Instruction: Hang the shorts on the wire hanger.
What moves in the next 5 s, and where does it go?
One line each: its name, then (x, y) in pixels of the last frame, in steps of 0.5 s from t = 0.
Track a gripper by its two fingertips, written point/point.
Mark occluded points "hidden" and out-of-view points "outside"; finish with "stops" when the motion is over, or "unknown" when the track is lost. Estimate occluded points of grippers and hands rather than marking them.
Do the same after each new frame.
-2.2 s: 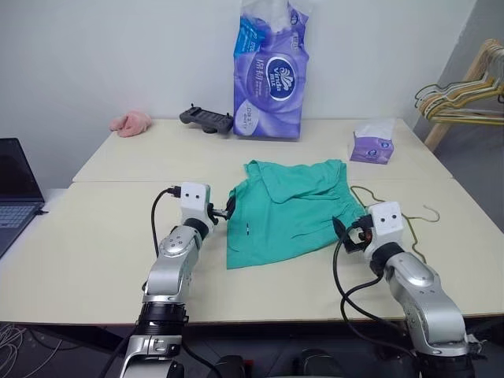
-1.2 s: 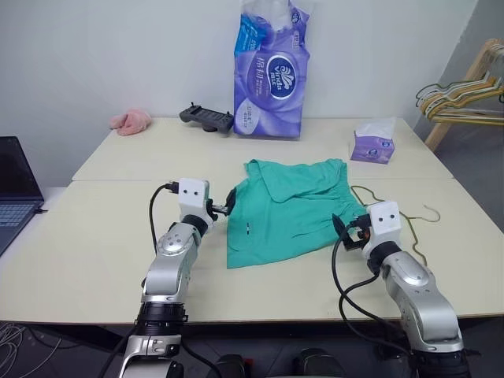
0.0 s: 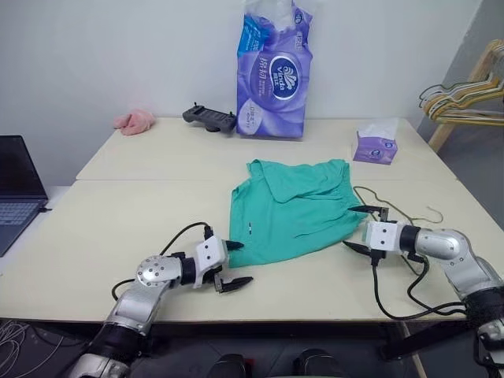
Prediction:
green shorts: (289, 212) (289, 212) (288, 211) (282, 221) (273, 209) (274, 76) (264, 130) (253, 185) (252, 213) (253, 221) (254, 230)
left gripper: (245, 245)/(254, 278) (254, 241)/(262, 272) (259, 245)/(262, 264) (238, 268)/(238, 273) (219, 225)/(219, 230) (198, 8)/(201, 13) (195, 113)/(197, 118) (193, 219)/(193, 223) (200, 272)/(201, 277) (195, 286)/(197, 291) (186, 287)/(185, 298)
right gripper: (343, 241)/(347, 209) (347, 236)/(347, 208) (350, 228)/(347, 211) (345, 241)/(343, 237) (328, 214)/(328, 211) (321, 30)/(324, 26) (311, 123)/(312, 119) (301, 216)/(301, 212) (301, 258)/(301, 254) (308, 264)/(309, 259) (312, 281)/(312, 272)

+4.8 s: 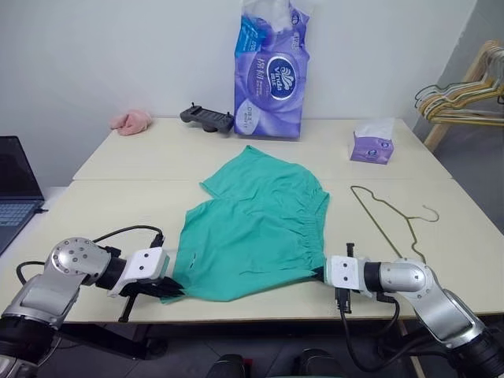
olive green wire hanger: (392, 223) (392, 223) (392, 223) (392, 223) (392, 223) (392, 223) (392, 223) (392, 223) (392, 222) (392, 220) (385, 212)
left gripper: (184, 288)/(185, 294) (188, 285)/(184, 306) (171, 276)/(158, 313) (240, 205)/(245, 238) (293, 203)/(303, 237) (327, 202)/(339, 238) (319, 213)/(331, 248) (326, 217)/(336, 252) (328, 216)/(339, 252) (327, 212)/(338, 247) (320, 195)/(333, 228)
right gripper: (313, 275)/(312, 270) (311, 291)/(311, 275) (333, 311)/(319, 280) (334, 248)/(346, 222) (389, 234)/(411, 217) (401, 239)/(422, 225) (397, 245)/(421, 236) (395, 243)/(419, 235) (401, 245)/(420, 239) (413, 242)/(417, 240) (412, 229)/(416, 227)

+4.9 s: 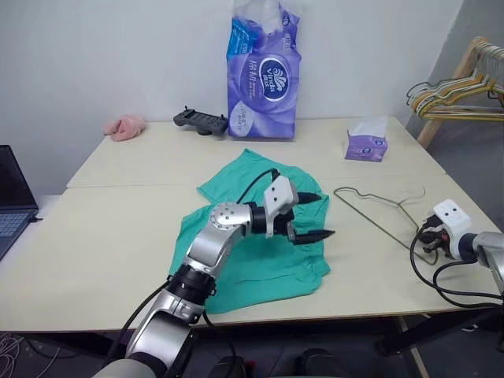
green shorts: (254, 234) (249, 237) (244, 240) stops
olive green wire hanger: (391, 217) (365, 196) (338, 176) (316, 161) (313, 159) (313, 155) (309, 146) (287, 151) (292, 161) (296, 170) (299, 175)
left gripper: (323, 198)/(335, 232) (310, 186)/(322, 215) (297, 174)/(308, 199) (289, 173)/(298, 196) (287, 186)/(291, 198) (287, 196)/(289, 200) (287, 189)/(287, 193) (259, 173)/(260, 177) (262, 171)/(262, 175) (264, 169)/(264, 173) (266, 169)/(266, 173)
right gripper: (417, 235)/(421, 234) (395, 203)/(398, 201) (374, 171)/(376, 168) (355, 147)/(357, 144) (350, 143)/(352, 140) (349, 138)/(350, 134) (345, 146)/(346, 130) (352, 163)/(365, 122) (343, 173)/(355, 135) (334, 183)/(345, 147) (334, 188)/(344, 153)

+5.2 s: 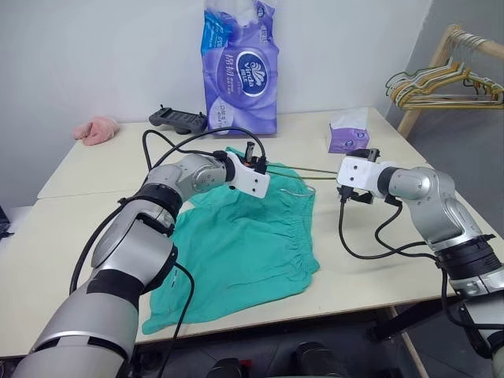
green shorts: (242, 242) (242, 242) (242, 242) (242, 242) (242, 242) (242, 242) (247, 238) (250, 235) (251, 234) stops
olive green wire hanger: (299, 176) (300, 176) (300, 174) (301, 177) (320, 179) (361, 195) (383, 226) (387, 251) (383, 256) (373, 252) (367, 247)
left gripper: (267, 169)/(267, 173) (267, 169)/(267, 173) (267, 169)/(267, 173) (268, 155)/(264, 180) (259, 151)/(259, 188) (249, 183)/(258, 217) (243, 214)/(255, 246) (240, 223)/(252, 255) (239, 222)/(252, 254) (238, 219)/(251, 251) (237, 216)/(250, 249)
right gripper: (336, 188)/(346, 154) (342, 180)/(346, 168) (341, 176)/(342, 172) (343, 178)/(344, 175) (366, 189)/(368, 185) (382, 236)/(383, 233) (389, 289)/(391, 286) (400, 315)/(402, 311) (397, 318)/(399, 315) (385, 314)/(386, 311) (374, 308)/(376, 305)

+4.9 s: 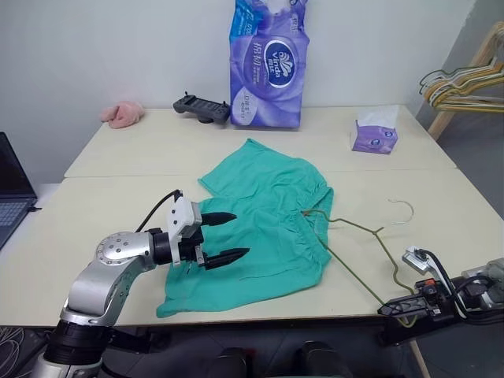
green shorts: (251, 231) (252, 230) (253, 229) (255, 228) (260, 215) (258, 210) (253, 211) (247, 212) (243, 216) stops
olive green wire hanger: (369, 250) (359, 233) (350, 216) (343, 200) (343, 168) (333, 149) (311, 144) (298, 142) (289, 139) (283, 133) (282, 135)
left gripper: (237, 217)/(250, 249) (238, 215)/(250, 248) (238, 214)/(250, 247) (239, 213)/(250, 246) (233, 130)/(245, 169) (240, 101)/(248, 141) (254, 108)/(259, 146) (260, 112)/(263, 149) (255, 122)/(257, 158) (253, 138)/(255, 144) (252, 142)/(254, 147)
right gripper: (377, 313)/(379, 309) (363, 288)/(364, 286) (348, 264)/(350, 262) (336, 243)/(338, 240) (347, 214)/(349, 212) (352, 189)/(353, 185) (347, 171)/(349, 167) (344, 159)/(346, 155) (339, 147)/(340, 143) (333, 144)/(335, 140) (332, 146)/(333, 143)

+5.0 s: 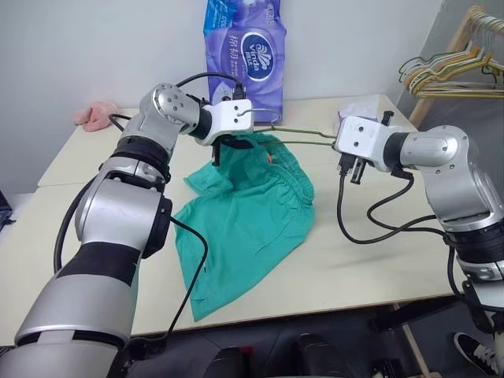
green shorts: (240, 217) (242, 218) (234, 222) (232, 222) (231, 222) (232, 222) (253, 230) (271, 241) (272, 243) (274, 247) (273, 242)
olive green wire hanger: (282, 135) (276, 132) (259, 137) (253, 127) (249, 118) (248, 117) (253, 145) (257, 165) (257, 187) (257, 191) (257, 180)
left gripper: (252, 142)/(254, 147) (256, 143)/(258, 148) (230, 155)/(232, 159) (233, 152)/(234, 155) (233, 149)/(235, 152) (233, 149)/(235, 152) (238, 182)/(239, 185) (235, 198)/(235, 202) (225, 202)/(225, 205) (230, 198)/(230, 201) (229, 184)/(229, 188)
right gripper: (332, 146)/(333, 143) (315, 173)/(327, 129) (332, 167)/(358, 132) (302, 192)/(326, 171) (271, 202)/(295, 186) (281, 196)/(284, 194) (324, 202)/(328, 198) (339, 200)/(343, 196) (336, 206)/(340, 202) (338, 217)/(341, 212) (332, 201)/(335, 197)

